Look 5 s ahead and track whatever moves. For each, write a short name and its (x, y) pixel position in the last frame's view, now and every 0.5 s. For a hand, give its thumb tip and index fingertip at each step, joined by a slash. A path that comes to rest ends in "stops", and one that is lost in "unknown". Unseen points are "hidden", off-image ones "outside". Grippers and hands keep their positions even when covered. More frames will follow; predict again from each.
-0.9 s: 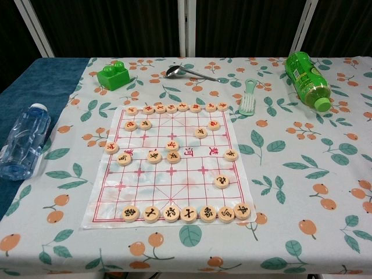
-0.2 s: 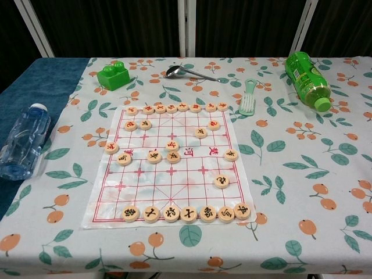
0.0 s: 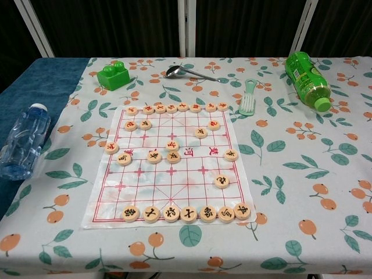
round wooden xiangqi piece with black character: (124, 159) (124, 159) (124, 159) (124, 159) (124, 159) (124, 159) (123, 158) (131, 146) (144, 140) (148, 137) (147, 136)
five-fingered robot hand: outside (77, 166)/(107, 112) (105, 168)/(128, 129) (114, 171)/(132, 142) (120, 170)/(134, 149) (122, 168)/(132, 153) (123, 165)/(130, 154) (130, 153)/(138, 141) (144, 146)/(151, 135) (147, 143)/(154, 132) (144, 142)/(153, 130)

